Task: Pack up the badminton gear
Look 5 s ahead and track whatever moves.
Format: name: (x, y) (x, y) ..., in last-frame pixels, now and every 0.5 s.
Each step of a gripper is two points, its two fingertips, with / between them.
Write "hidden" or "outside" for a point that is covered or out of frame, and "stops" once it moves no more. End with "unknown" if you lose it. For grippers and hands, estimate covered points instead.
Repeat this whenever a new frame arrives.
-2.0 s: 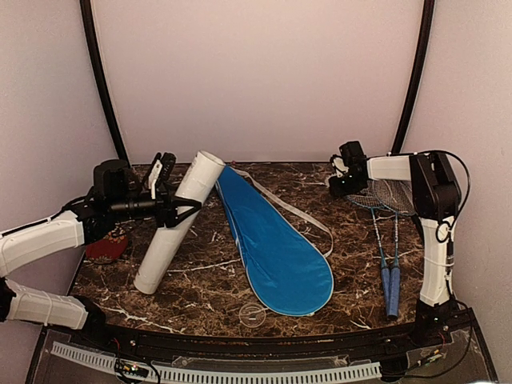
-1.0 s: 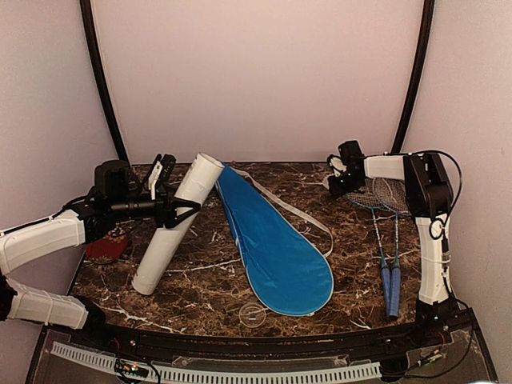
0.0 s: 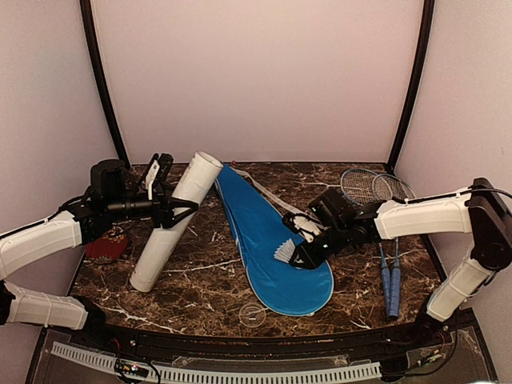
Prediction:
white shuttlecock tube: (176, 221) (176, 222) (176, 223) (175, 222) (175, 222) (175, 222) (175, 222) (176, 223) (182, 230) (197, 265) (201, 270)
white shuttlecock: (288, 253) (289, 266) (289, 272) (290, 271) (287, 271) (284, 268) (287, 262) (283, 261) (287, 246) (306, 236) (300, 261)
robot's left gripper: (189, 194)/(197, 207) (190, 197)/(197, 210) (189, 197)/(196, 210) (189, 196)/(196, 210) (189, 196)/(196, 210) (189, 196)/(196, 210) (189, 196)/(196, 210) (189, 196)/(196, 210) (201, 210)/(207, 229) (223, 251)/(225, 275) (227, 258)/(228, 283)
robot's right gripper: (291, 263)/(297, 259) (298, 278)/(309, 269) (302, 267)/(318, 264) (299, 281)/(312, 278) (293, 290)/(306, 284) (288, 285)/(303, 275) (290, 277)/(301, 268) (289, 277)/(294, 271) (296, 263)/(301, 258) (321, 254)/(324, 250) (317, 275)/(320, 272)

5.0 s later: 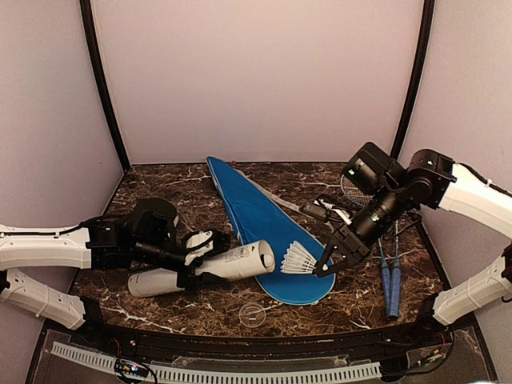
white shuttlecock: (301, 261) (292, 264) (292, 262) (292, 259) (293, 256) (291, 259) (288, 263) (286, 267) (285, 271) stops
robot's left gripper: (227, 258)/(228, 283) (228, 260)/(228, 285) (228, 260)/(229, 286) (229, 260)/(228, 286) (229, 261)/(228, 287) (229, 261)/(228, 287) (229, 261)/(228, 287) (229, 261)/(228, 288) (230, 266)/(229, 293) stops
robot's right gripper: (318, 274)/(321, 271) (309, 277)/(312, 274) (305, 281)/(308, 278) (306, 277)/(308, 275) (312, 267)/(313, 266) (311, 270)/(312, 269) (307, 274)/(308, 273) (305, 278)/(306, 277) (306, 283)/(307, 282) (305, 284)/(306, 283) (304, 280)/(306, 280)

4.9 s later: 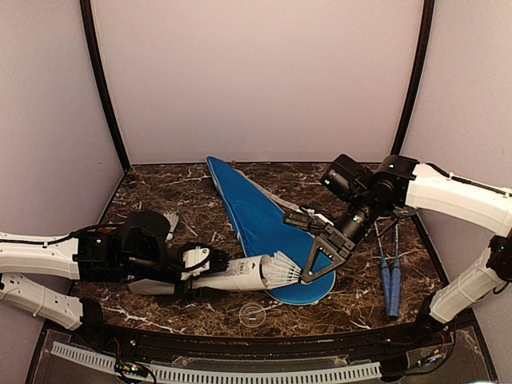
white shuttlecock tube: (200, 278) (200, 280) (200, 283) (200, 283) (200, 285) (200, 287) (200, 288) (201, 288) (204, 291) (208, 288) (212, 286)
white shuttlecock: (284, 271) (281, 276) (277, 285) (276, 285) (274, 288) (271, 291) (270, 293) (269, 294) (269, 299) (278, 294) (285, 286)
robot's left gripper: (228, 265)/(227, 293) (229, 268)/(228, 295) (230, 271)/(228, 298) (227, 271)/(226, 298) (229, 276)/(228, 303) (232, 279)/(229, 306) (231, 279)/(229, 307) (231, 278)/(230, 306) (238, 282)/(236, 309) (238, 274)/(238, 301) (242, 273)/(243, 301)
robot's right gripper: (305, 280)/(306, 280) (299, 285)/(302, 284) (297, 298)/(299, 297) (296, 295)/(298, 294) (291, 301)/(294, 300) (285, 306)/(288, 305) (285, 302)/(289, 301) (282, 303)/(286, 302) (279, 310)/(282, 309) (284, 290)/(290, 288) (287, 267)/(297, 264)

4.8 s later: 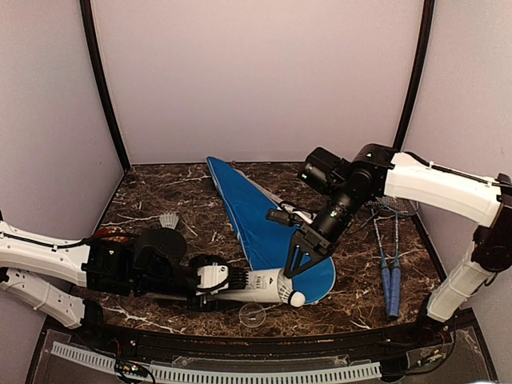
white shuttlecock tube: (210, 286) (217, 286) (221, 270) (222, 263) (223, 264) (223, 265) (221, 263) stops
white shuttlecock: (283, 291) (290, 277) (280, 233) (272, 210) (272, 209) (274, 209) (271, 207) (274, 212) stops
robot's left gripper: (241, 275)/(241, 303) (244, 269)/(247, 296) (239, 247)/(248, 270) (238, 239)/(248, 259) (240, 242)/(248, 262) (239, 243)/(246, 264) (237, 241)/(244, 264) (236, 242)/(243, 266) (237, 243)/(244, 267) (237, 242)/(244, 265) (236, 240)/(244, 263)
robot's right gripper: (287, 275)/(295, 272) (288, 242)/(299, 243) (298, 200)/(304, 197) (289, 201)/(287, 189) (275, 208)/(275, 195) (268, 200)/(270, 195) (262, 193)/(264, 189) (268, 202)/(270, 199) (260, 208)/(263, 204) (259, 208)/(267, 198) (287, 194)/(293, 190)

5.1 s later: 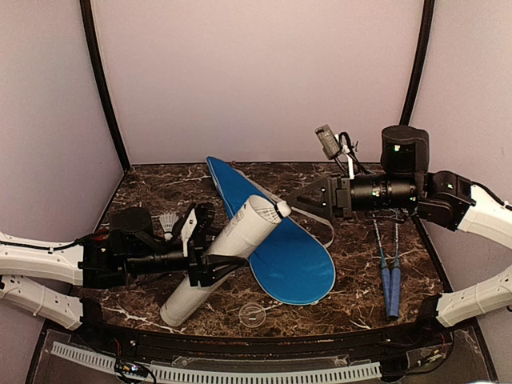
white shuttlecock tube: (222, 261) (222, 261) (223, 261) (224, 259) (227, 242) (228, 228) (229, 219) (240, 182) (259, 185) (278, 188) (294, 191)
white shuttlecock: (270, 214) (268, 215) (265, 217) (261, 213) (255, 186) (245, 162) (242, 154) (255, 120) (273, 124) (291, 128) (307, 132)
robot's left gripper: (236, 239)/(244, 261) (236, 238)/(244, 260) (238, 240)/(246, 263) (239, 238)/(247, 261) (235, 213)/(250, 231) (232, 197)/(248, 212) (230, 195)/(251, 214) (200, 187)/(224, 199) (159, 221)/(179, 217) (158, 237)/(177, 233) (162, 233)/(175, 231)
robot's right gripper: (287, 200)/(292, 197) (282, 203)/(284, 202) (269, 201)/(270, 200) (267, 204)/(271, 201) (262, 176)/(278, 169) (218, 193)/(245, 180) (214, 189)/(233, 177) (236, 139)/(256, 130) (281, 147)/(300, 136) (285, 157)/(303, 146) (284, 158)/(302, 146)

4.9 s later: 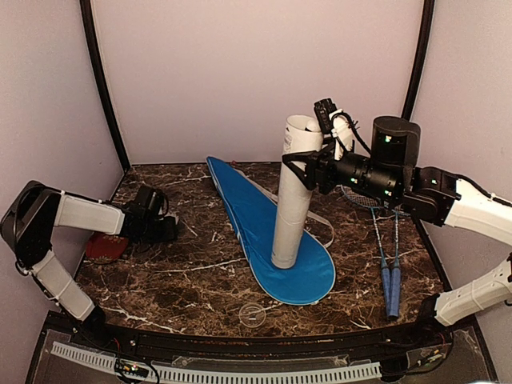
white shuttlecock tube: (294, 191) (295, 190) (295, 189) (295, 189) (294, 197) (286, 201) (269, 208) (253, 216) (251, 215) (236, 217) (199, 216)
white shuttlecock: (306, 132) (309, 131) (311, 129) (311, 129) (309, 136) (306, 136) (295, 134) (281, 135) (280, 134) (267, 142) hidden
white shuttlecock: (169, 225) (184, 227) (199, 230) (231, 254) (234, 261) (233, 262) hidden hidden hidden (232, 262) (232, 262)
robot's left gripper: (162, 234)/(176, 231) (165, 231)/(173, 231) (186, 234)/(193, 235) (227, 260)/(233, 264) (225, 260)/(241, 271) (213, 217)/(232, 229) (246, 180)/(249, 203) (267, 199)/(263, 223) (270, 193)/(268, 209) (262, 199)/(265, 213) (190, 180)/(200, 184)
robot's right gripper: (284, 158)/(302, 146) (285, 157)/(303, 146) (287, 155)/(305, 144) (288, 154)/(305, 143) (287, 163)/(303, 153) (285, 163)/(301, 153) (264, 161)/(272, 151) (254, 167)/(258, 157) (254, 165)/(259, 155) (268, 152)/(284, 141) (279, 201)/(297, 186)

